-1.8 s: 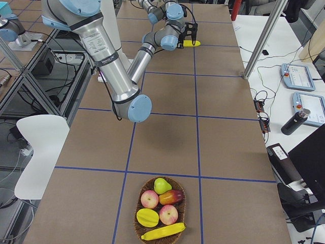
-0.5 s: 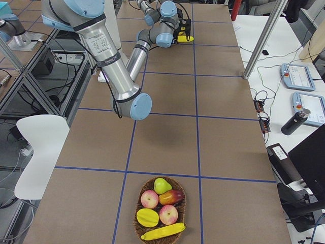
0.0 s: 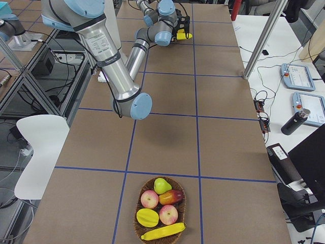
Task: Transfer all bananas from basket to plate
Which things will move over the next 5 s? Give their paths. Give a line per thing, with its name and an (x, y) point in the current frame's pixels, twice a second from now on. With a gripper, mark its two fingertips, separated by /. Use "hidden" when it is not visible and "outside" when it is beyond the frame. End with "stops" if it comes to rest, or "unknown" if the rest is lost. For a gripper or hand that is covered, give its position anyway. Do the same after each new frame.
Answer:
yellow banana: (181, 36) (177, 35) (174, 34) (173, 32) (175, 29) stops
robot's left gripper: (167, 45)/(164, 43) (167, 45)/(165, 43) (166, 41)/(163, 40) (169, 36)/(167, 36) (170, 34)/(169, 34) (169, 33)/(167, 34) (171, 32)/(168, 35) (175, 26)/(171, 28) (177, 22)/(173, 23) stops
robot's right gripper: (176, 35)/(176, 41) (180, 30)/(179, 43) (190, 44)/(188, 57) (197, 70)/(197, 83) (196, 94)/(199, 107) (196, 111)/(201, 125) (197, 116)/(203, 131) (198, 130)/(205, 146) (191, 165)/(201, 182) (184, 192)/(193, 212) (183, 209)/(188, 230)

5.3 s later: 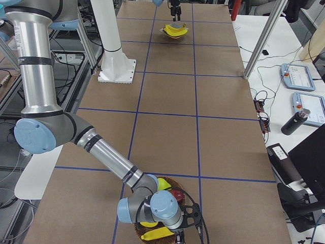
yellow banana: (164, 232) (164, 232) (164, 232) (164, 232) (164, 232) (164, 232) (165, 232) (168, 234) (178, 234) (194, 218) (212, 185)
robot's right gripper: (182, 220)/(184, 242) (181, 221)/(181, 243) (183, 217)/(183, 238) (183, 216)/(184, 234) (181, 223)/(182, 238) (181, 222)/(182, 235) (181, 223)/(181, 232) (185, 222)/(185, 231) (197, 228)/(198, 237) (218, 214)/(218, 224) (235, 178)/(233, 187)

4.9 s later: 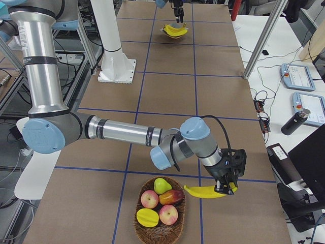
yellow banana: (210, 192) (222, 145) (215, 110) (205, 75) (193, 55) (183, 44) (179, 40) (178, 38) (177, 38) (176, 39) (175, 31)
robot's left gripper: (181, 24)/(177, 24) (182, 29)/(179, 29) (182, 34)/(180, 33) (181, 35)/(181, 33) (181, 36)/(181, 33) (178, 39)/(178, 36) (176, 41)/(176, 38) (177, 41)/(176, 39) (177, 41)/(176, 39) (176, 40)/(175, 39) (177, 32)/(176, 32)
robot's right gripper: (233, 185)/(232, 194) (243, 142)/(240, 149) (239, 99)/(236, 105) (222, 68)/(219, 74) (202, 51)/(199, 57) (192, 40)/(190, 46) (188, 36)/(186, 41) (188, 34)/(186, 40) (189, 26)/(186, 39) (196, 34)/(192, 49) (203, 60)/(200, 74)

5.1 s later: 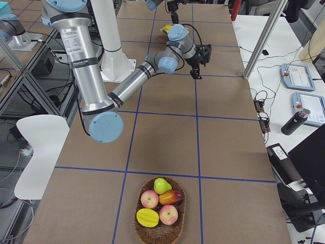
yellow banana: (175, 30) (176, 26) (177, 22) (178, 22) (178, 24) (176, 26) (174, 27) stops
robot's left gripper: (177, 30)/(176, 30) (176, 24)/(175, 25) (180, 20)/(177, 22) (180, 20)/(176, 21) (181, 23)/(177, 24) (180, 25)/(176, 26) (182, 21)/(173, 23) (186, 14)/(179, 17) outside/(184, 3) outside outside
robot's right gripper: (203, 64)/(201, 78) (201, 94)/(201, 107) (201, 99)/(201, 113) (201, 100)/(202, 114) (203, 102)/(203, 116) (203, 102)/(203, 117) (202, 102)/(202, 117) (201, 113)/(202, 129) (191, 133)/(194, 149) (179, 145)/(182, 162) (176, 146)/(177, 163)

